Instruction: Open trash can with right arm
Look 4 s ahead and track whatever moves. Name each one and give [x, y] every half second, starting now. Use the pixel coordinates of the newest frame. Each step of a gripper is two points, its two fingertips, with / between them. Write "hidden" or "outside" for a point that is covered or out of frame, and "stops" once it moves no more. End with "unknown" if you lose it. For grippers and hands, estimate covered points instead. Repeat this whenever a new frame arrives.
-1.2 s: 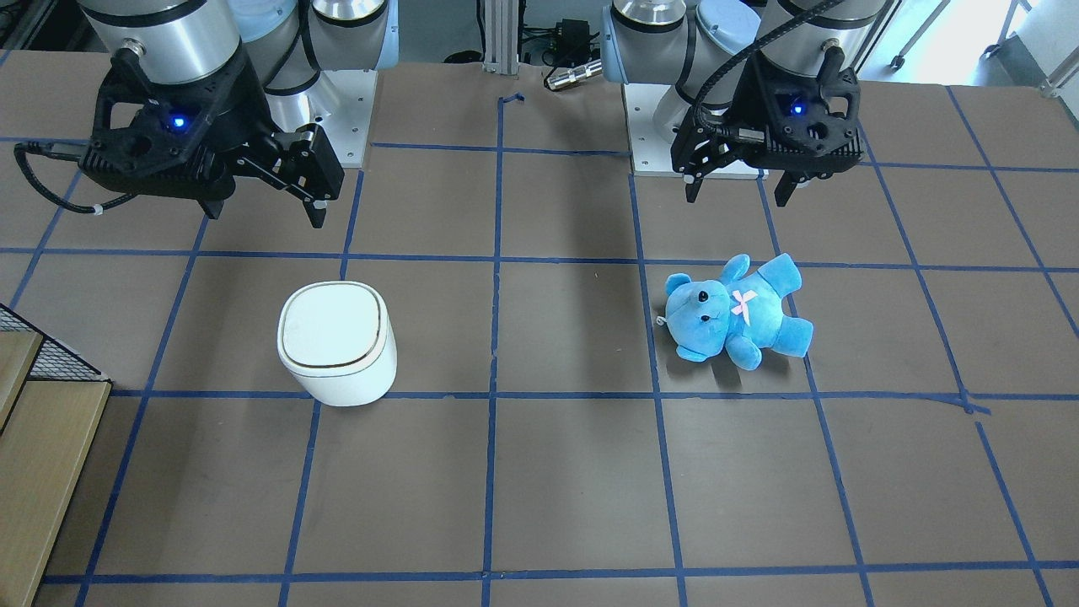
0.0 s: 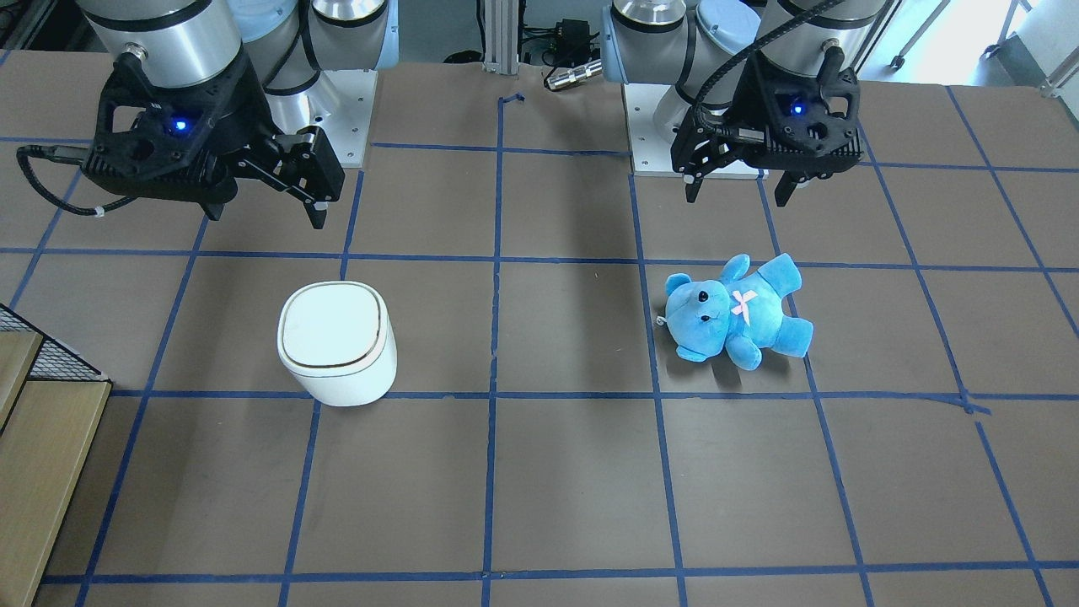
left gripper: [214, 219]/[319, 228] [214, 219]/[319, 228] [226, 227]/[317, 234] [264, 250]/[312, 253] [298, 275]/[308, 275] [313, 318]/[322, 318] [299, 317]/[327, 319] [274, 297]/[330, 302] [249, 278]/[333, 285]

